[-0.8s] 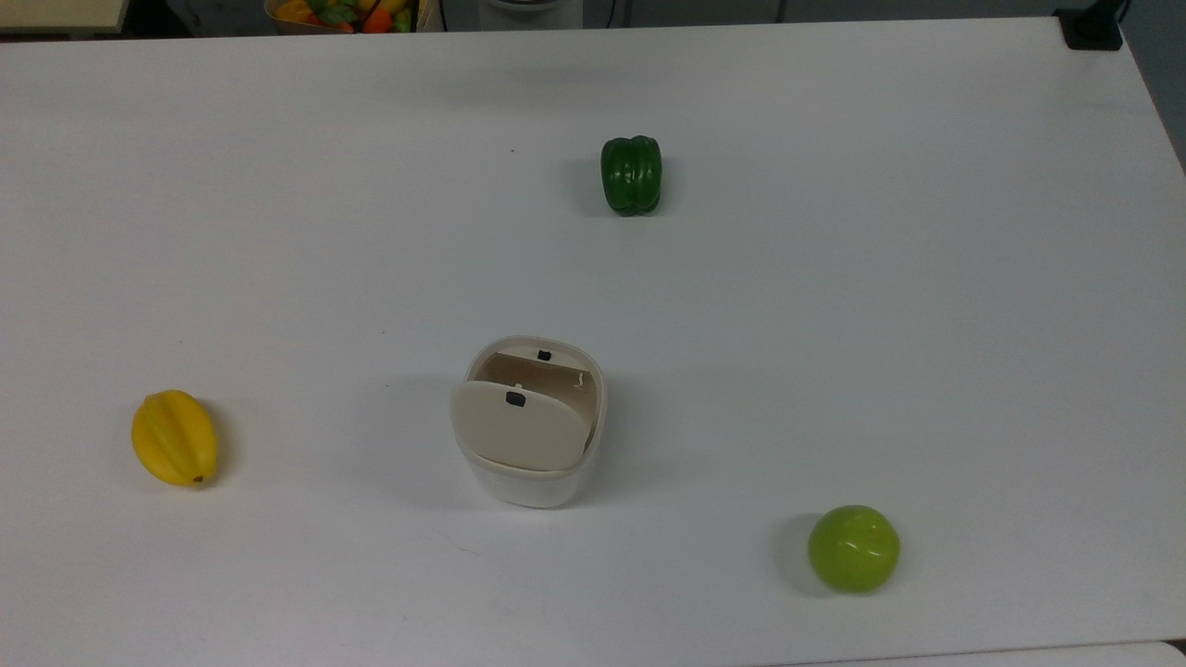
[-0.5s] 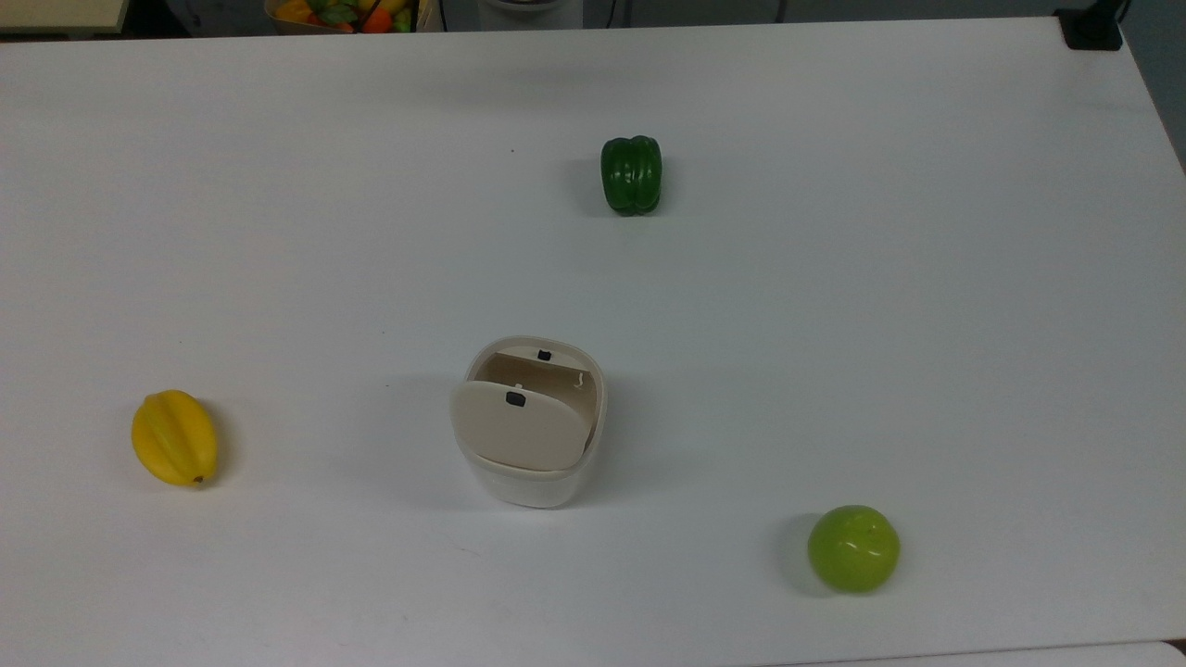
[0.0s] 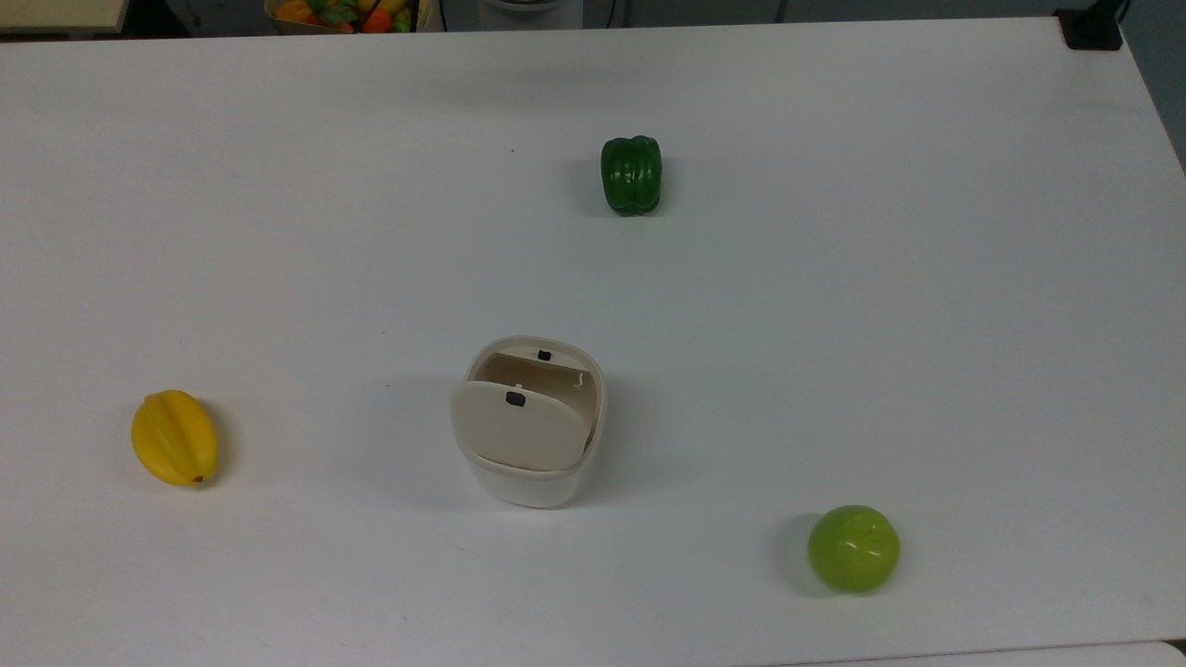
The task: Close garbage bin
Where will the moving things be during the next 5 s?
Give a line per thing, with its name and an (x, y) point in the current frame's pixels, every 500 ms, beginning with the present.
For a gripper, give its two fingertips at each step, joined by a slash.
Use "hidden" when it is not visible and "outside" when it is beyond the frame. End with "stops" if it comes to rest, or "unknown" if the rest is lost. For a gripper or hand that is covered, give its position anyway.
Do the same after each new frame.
gripper: outside outside outside outside outside (427, 53)/(428, 53) (413, 123)/(414, 123) (471, 220)/(472, 220) (442, 311)/(443, 311) (451, 377)/(452, 378) (474, 398)/(475, 398)

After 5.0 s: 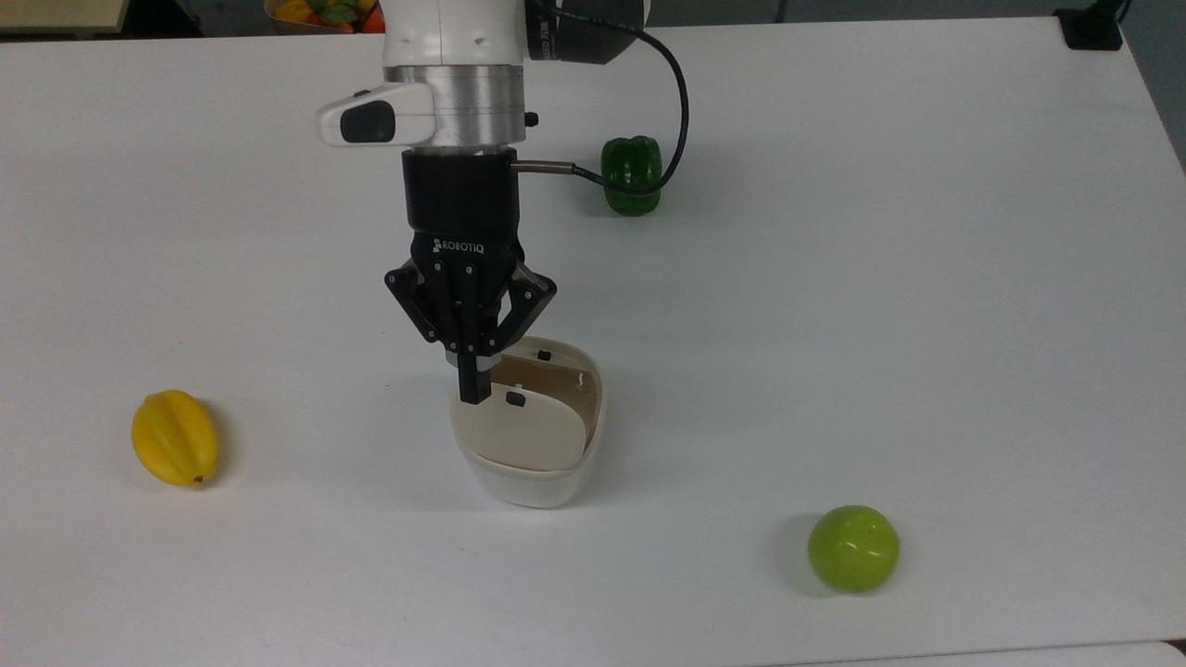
gripper: (474, 398)/(475, 398) (479, 410)/(480, 411) (494, 385)/(495, 385) (515, 355)/(515, 355) (519, 360)/(519, 360) (520, 361)/(521, 361) (535, 361)/(536, 361) (536, 361)/(537, 361) (494, 301)/(496, 301) (443, 132)/(480, 140) outside/(509, 4)

